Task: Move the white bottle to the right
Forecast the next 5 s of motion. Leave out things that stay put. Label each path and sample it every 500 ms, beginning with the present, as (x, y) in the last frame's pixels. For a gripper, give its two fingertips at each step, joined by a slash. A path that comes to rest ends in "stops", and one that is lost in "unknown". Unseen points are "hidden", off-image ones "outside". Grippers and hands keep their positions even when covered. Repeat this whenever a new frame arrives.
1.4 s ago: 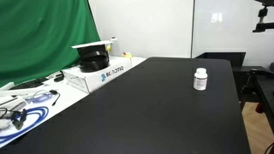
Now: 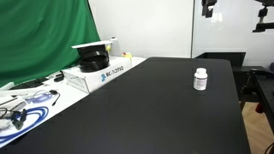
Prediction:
white pill bottle: (200, 79) (200, 79) (200, 79) (200, 79) (200, 79) (200, 79) (199, 78) (197, 77) (196, 70) (197, 54) (200, 45)
black two-finger gripper: (208, 17)/(204, 15) (207, 33)/(202, 29) (206, 47)/(201, 41) (206, 56)/(202, 50) (206, 64)/(201, 59) (203, 72)/(199, 66) (199, 75)/(197, 70) (197, 73)/(196, 70) (196, 66)/(195, 64) (198, 49)/(197, 48) (202, 41)/(201, 39)

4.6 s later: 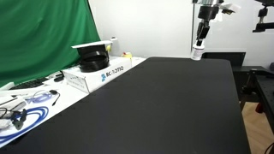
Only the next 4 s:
white pill bottle: (198, 50) (201, 44) (201, 44) (195, 46) (193, 49) (194, 53) (195, 56) stops
black two-finger gripper: (199, 46)/(198, 44) (202, 39)/(201, 38) (203, 39)/(202, 38) (196, 42)/(195, 40) (193, 45)/(193, 44) (193, 50)/(193, 48) (194, 53)/(194, 52) (194, 53)/(193, 51) (191, 47)/(191, 45)

